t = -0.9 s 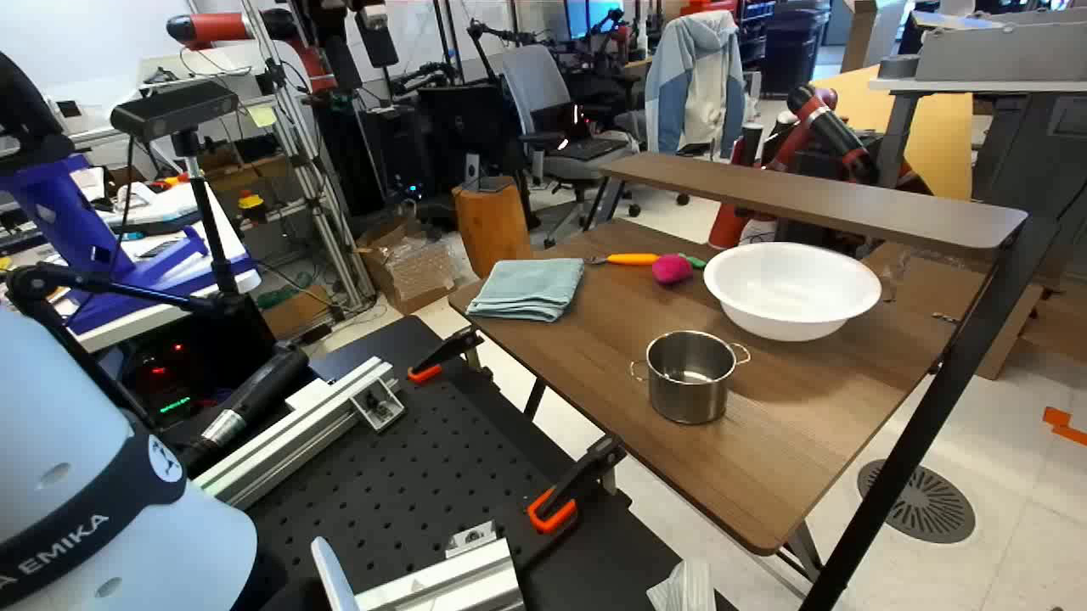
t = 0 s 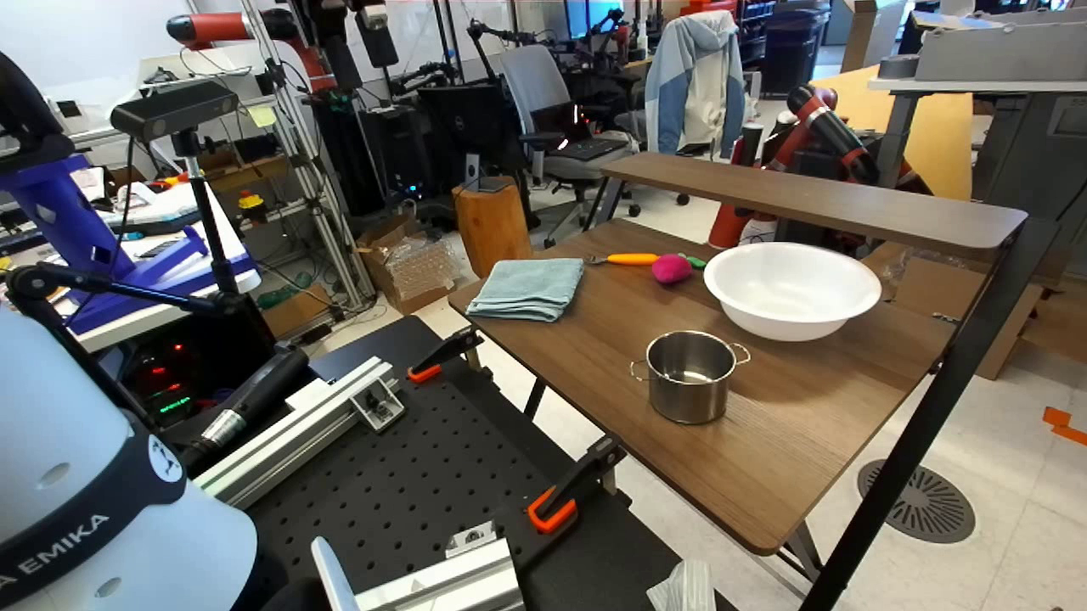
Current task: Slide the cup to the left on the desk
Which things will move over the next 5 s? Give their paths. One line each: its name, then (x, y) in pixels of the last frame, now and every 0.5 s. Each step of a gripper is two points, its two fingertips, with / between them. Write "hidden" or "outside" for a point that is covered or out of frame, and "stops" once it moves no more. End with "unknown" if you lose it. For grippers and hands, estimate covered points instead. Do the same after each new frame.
gripper: (389, 62)/(356, 85) (424, 80)/(386, 94) (484, 151)/(438, 150) (558, 200)/(499, 190) (683, 249)/(599, 241) (775, 308)/(677, 309) (783, 343)/(688, 348) (792, 380)/(695, 382) (783, 381)/(695, 385) (765, 377)/(685, 385) (778, 373)/(696, 382)

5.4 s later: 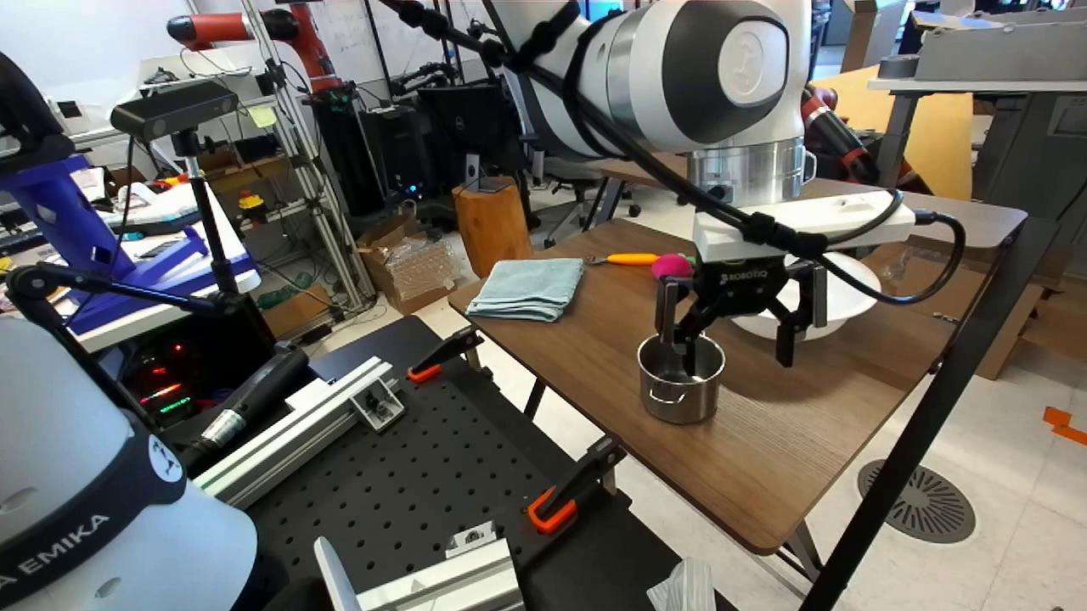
small steel pot (cup): (679, 377) (679, 377) (681, 377) (686, 371) (693, 363) (694, 348) (681, 331) (662, 318) (636, 306) (618, 292) (611, 282)
gripper: (782, 364)/(695, 373) (770, 394)/(682, 399) (752, 411)/(665, 415) (747, 386)/(666, 394) (750, 382)/(674, 392) (746, 349)/(677, 366) (726, 324)/(667, 346) (709, 311)/(658, 336) (679, 297)/(636, 324) (651, 280)/(611, 305) (647, 264)/(607, 288)

